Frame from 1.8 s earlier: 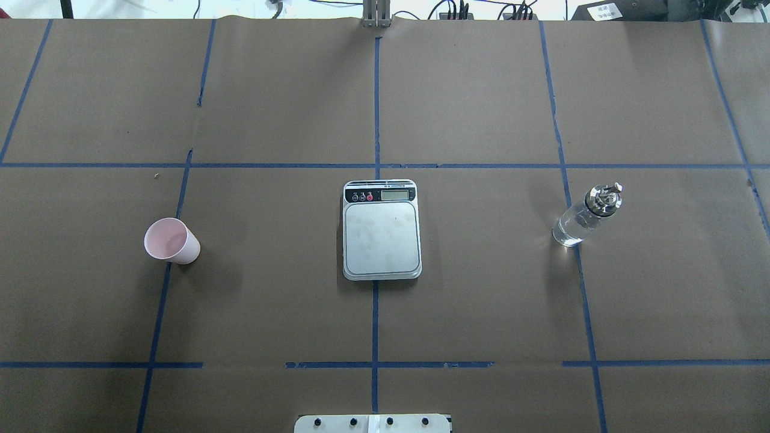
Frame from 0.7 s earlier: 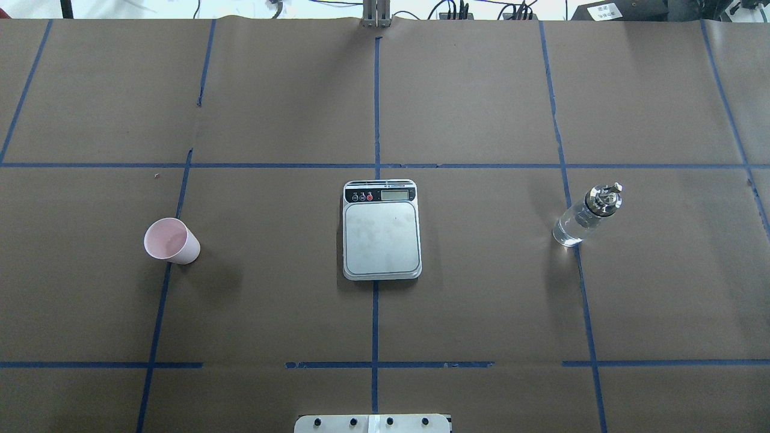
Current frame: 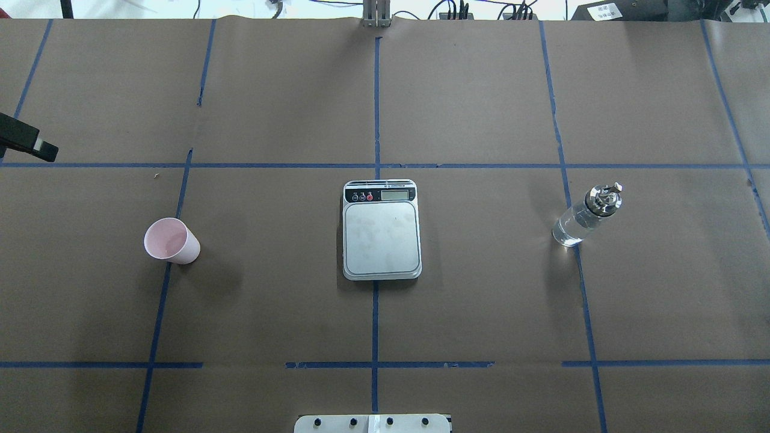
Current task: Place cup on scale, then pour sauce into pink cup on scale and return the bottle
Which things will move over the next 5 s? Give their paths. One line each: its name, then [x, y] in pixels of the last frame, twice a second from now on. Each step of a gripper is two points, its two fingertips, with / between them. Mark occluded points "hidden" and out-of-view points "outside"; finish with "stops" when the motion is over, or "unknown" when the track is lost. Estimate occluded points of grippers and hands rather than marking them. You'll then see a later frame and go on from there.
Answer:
pink cup: [172, 242] [172, 242] [172, 242] [172, 242] [172, 242] [172, 242] [177, 244] [196, 213] [291, 210] [365, 210] [382, 215]
robot's left gripper: [8, 153]/[55, 157] [78, 193]/[130, 186] [110, 222]/[159, 210] [117, 237]/[165, 227] [126, 250]/[172, 241] [139, 255]/[168, 250] [156, 253]/[158, 253] [178, 222]/[180, 221] [274, 206]/[277, 206] [348, 220]/[350, 219] [366, 226]/[368, 225]

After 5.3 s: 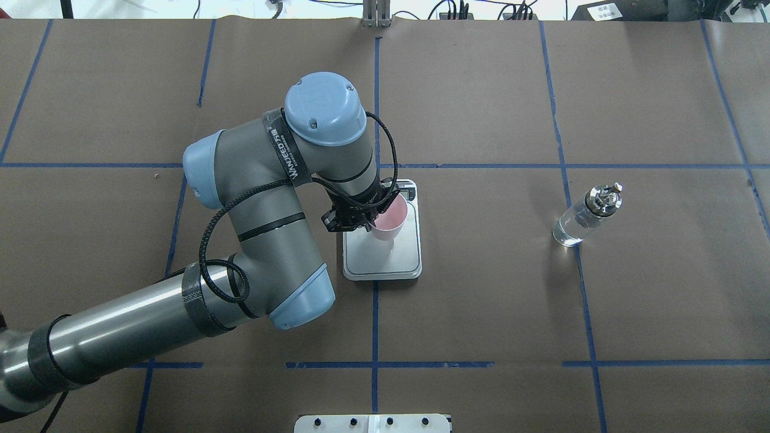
robot's left gripper: [368, 226]/[370, 225] [368, 226]/[370, 225] [357, 230]/[374, 221] [339, 232]/[386, 211] [285, 215]/[341, 195] [191, 185]/[254, 172] [112, 167]/[178, 160] [55, 153]/[124, 153] [0, 142]/[70, 153] outside outside
robot's right gripper: outside outside outside outside outside outside [715, 173]/outside [637, 215]/[698, 221] [614, 244]/[670, 246] [595, 248]/[646, 246] [579, 247]/[627, 244]

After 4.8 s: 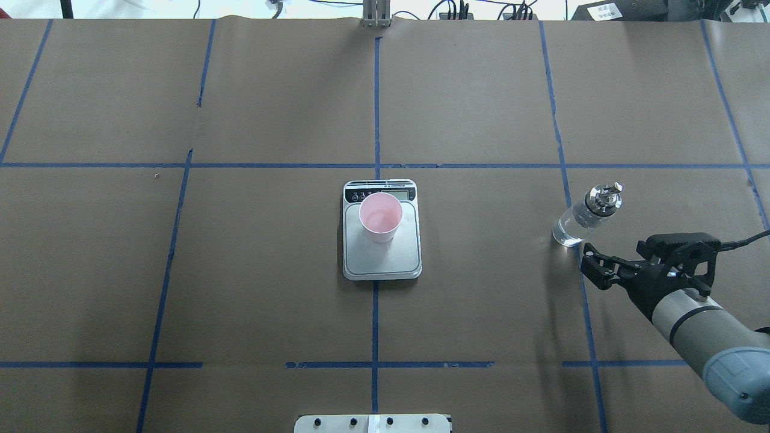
clear glass bottle with metal spout: [586, 216] [586, 216] [586, 216] [586, 216] [586, 216] [586, 216] [587, 214] [585, 203] [585, 160] [574, 114] [563, 100]
robot's right gripper: [586, 247]/[635, 245] [573, 245]/[621, 242] [569, 245]/[616, 241] [562, 240]/[609, 235] [560, 229]/[607, 223] [561, 218]/[609, 212] [559, 212]/[605, 207] [563, 201]/[596, 198] [566, 162]/[601, 155] [544, 117]/[581, 103] [540, 104]/[578, 82]

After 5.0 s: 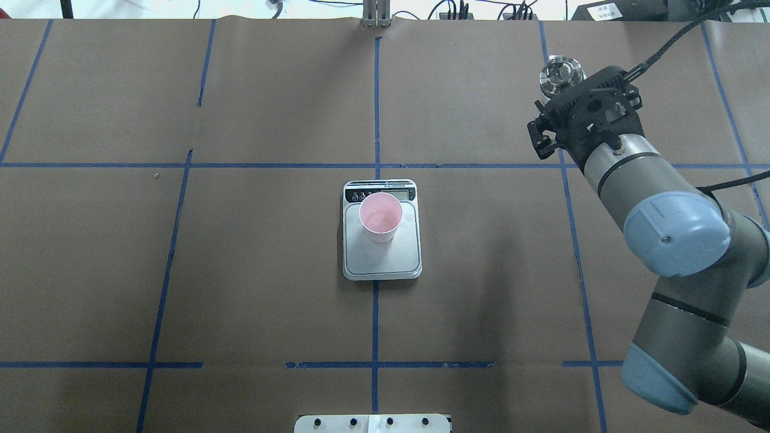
clear glass bottle with metal spout: [562, 100] [541, 126] [523, 163] [482, 179] [474, 177] [475, 168] [476, 161] [479, 156] [478, 153] [469, 150] [468, 154]
robot's right gripper: [539, 105]/[576, 83] [522, 129]/[555, 103] [509, 164]/[536, 142] [474, 179]/[494, 159] [464, 177]/[476, 157] [471, 166]/[475, 146] [474, 158]/[473, 138] [478, 154]/[474, 135] [479, 150]/[472, 131] [469, 149]/[465, 128] [465, 153]/[467, 132]

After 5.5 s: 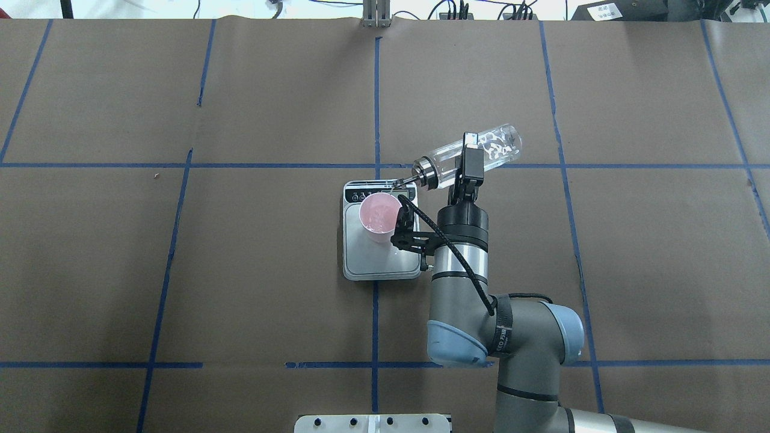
clear glass bottle with metal spout: [467, 158] [474, 160] [481, 163] [498, 168] [534, 172] [566, 177] [588, 184] [592, 191] [595, 196] stops
robot's right gripper: [462, 157]/[470, 135] [463, 157]/[484, 135] [469, 161]/[504, 143] [474, 163]/[513, 154] [509, 169]/[546, 167] [547, 170]/[583, 171] [564, 178]/[598, 179] [568, 189]/[601, 190] [573, 189]/[606, 190] stops

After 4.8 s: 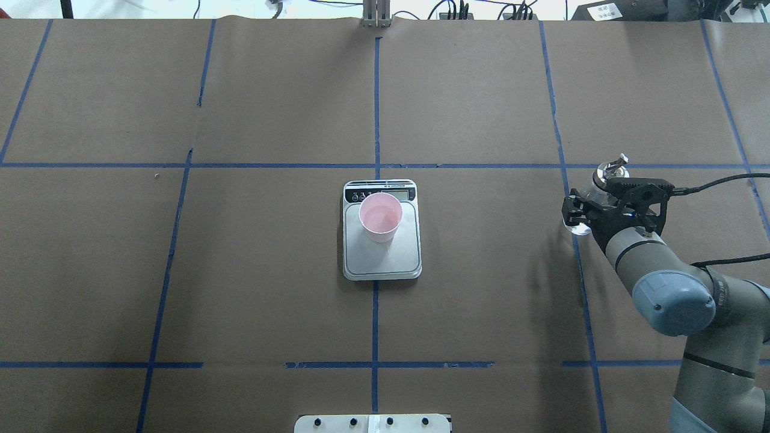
robot's right gripper: [573, 193]/[606, 194] [574, 194]/[606, 195] [568, 195]/[615, 197] [571, 202]/[619, 203] [570, 218]/[620, 219] [570, 250]/[624, 251] [579, 260]/[645, 264] [629, 182]/[704, 177] [738, 114]/outside outside outside

